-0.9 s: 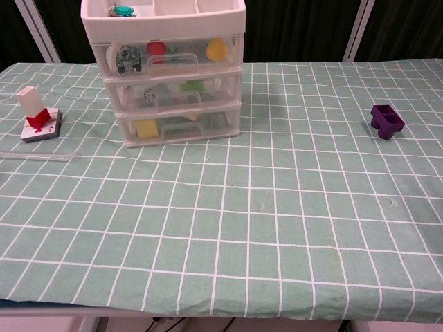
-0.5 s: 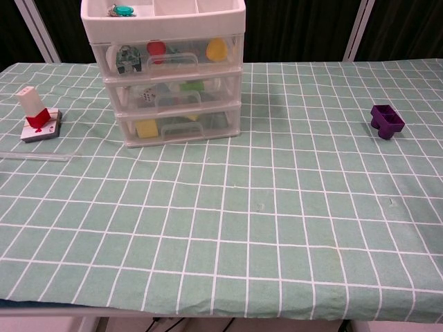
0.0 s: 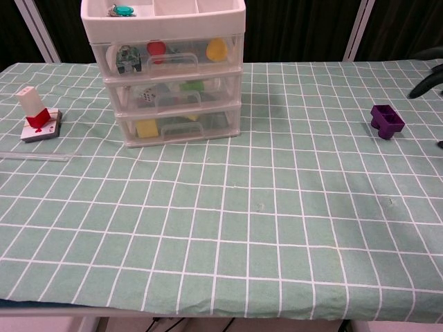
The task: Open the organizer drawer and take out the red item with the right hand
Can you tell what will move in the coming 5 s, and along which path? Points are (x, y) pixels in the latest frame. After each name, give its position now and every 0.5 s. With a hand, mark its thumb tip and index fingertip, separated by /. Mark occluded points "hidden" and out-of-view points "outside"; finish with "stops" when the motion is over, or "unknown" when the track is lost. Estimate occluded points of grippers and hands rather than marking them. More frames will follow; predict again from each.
small red cup: (156, 51) (156, 51) (156, 51) (156, 51) (150, 51) (151, 58) (151, 60) (152, 60) (151, 64) (152, 82) (156, 89)
clear plastic drawer: (170, 50) (170, 50) (170, 50) (168, 50) (164, 49) (164, 56) (164, 59) (164, 59) (165, 63) (169, 80) (172, 86)
black five-fingered robot hand: (411, 57)/(410, 96) (245, 66)/(262, 132) (174, 63)/(181, 100) (150, 70)/(159, 102) (145, 71)/(156, 101) (147, 84)/(164, 122) (160, 61)/(205, 125) (182, 37)/(236, 104) (185, 63)/(244, 104) (192, 84)/(261, 116) (205, 47)/(260, 108)

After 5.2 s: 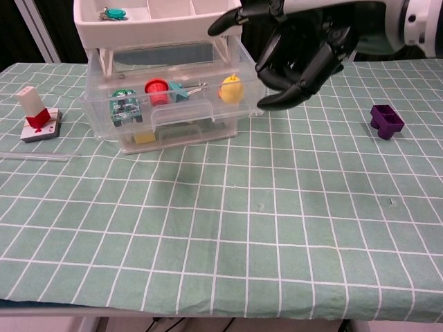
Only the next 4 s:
small red cup: (157, 92) (159, 92) (158, 92) (158, 92) (159, 84) (185, 66) (286, 60) (305, 150) (280, 173)
black five-fingered robot hand: (210, 32)/(260, 105) (191, 41)/(214, 57) (147, 73)/(172, 89) (142, 83)/(167, 101) (145, 79)/(162, 97) (175, 62)/(184, 82) (273, 54)/(282, 78) (298, 131)/(310, 157) (290, 82)/(327, 148)

